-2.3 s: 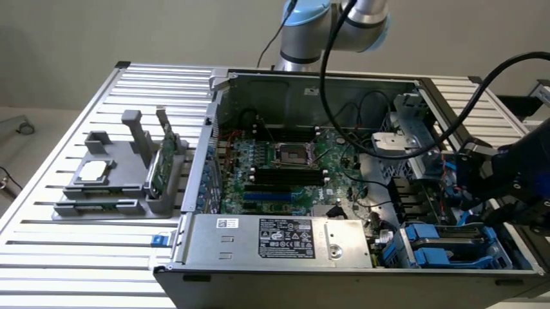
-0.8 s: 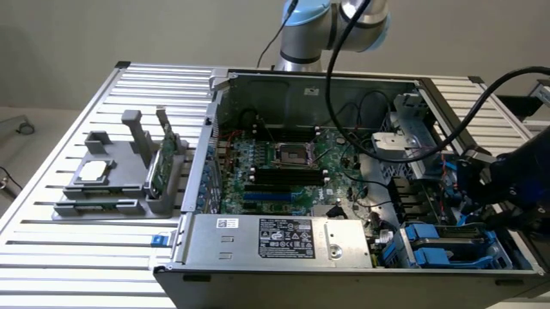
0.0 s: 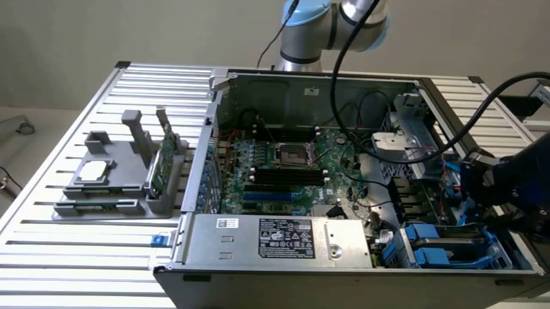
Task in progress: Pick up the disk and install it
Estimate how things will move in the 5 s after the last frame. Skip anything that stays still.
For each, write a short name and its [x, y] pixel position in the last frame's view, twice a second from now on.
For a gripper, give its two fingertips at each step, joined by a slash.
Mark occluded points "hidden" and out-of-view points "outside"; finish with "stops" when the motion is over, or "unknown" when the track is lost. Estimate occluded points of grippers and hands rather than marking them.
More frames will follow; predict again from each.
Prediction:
gripper: [488, 227]/[468, 214] [485, 225]/[466, 211] [484, 222]/[465, 209] [484, 221]/[465, 208] [483, 221]/[464, 208] [479, 220]/[466, 211] [477, 221]/[465, 212] [472, 219]/[467, 214] [470, 218]/[466, 215] stops

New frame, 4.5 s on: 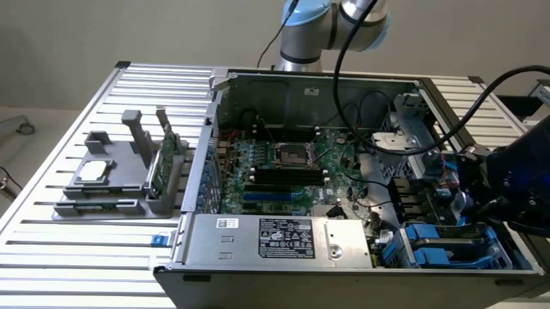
blue drive cable: [454, 191] [449, 188] [445, 187] stops

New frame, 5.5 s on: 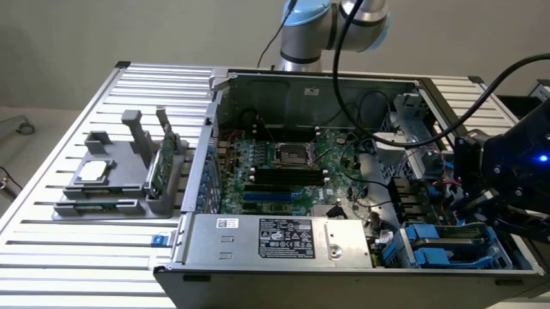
blue drive cable: [445, 184] [446, 183] [447, 183] [448, 183] [451, 184] [453, 186] stops
gripper: [459, 216]/[455, 211] [458, 215]/[454, 211] [457, 216]/[454, 211] [459, 217]/[456, 212] [462, 220]/[459, 215] [464, 224]/[461, 219] [465, 227]/[463, 222] [463, 231]/[461, 226] [459, 232]/[457, 228] stops

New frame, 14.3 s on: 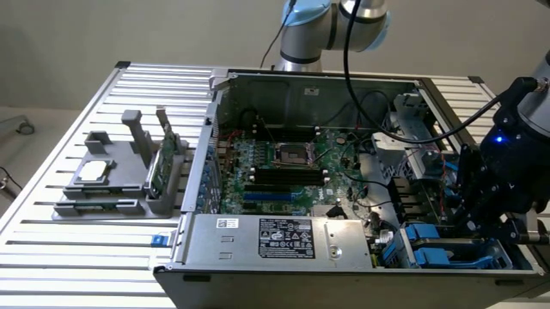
gripper: [459, 231]/[457, 227] [458, 232]/[457, 227] [458, 232]/[456, 227] [458, 232]/[456, 228] [458, 232]/[456, 228] [458, 232]/[456, 228] [460, 237]/[455, 223] [463, 240]/[454, 217] [466, 238]/[457, 215] [471, 234]/[461, 211] [475, 230]/[465, 206]

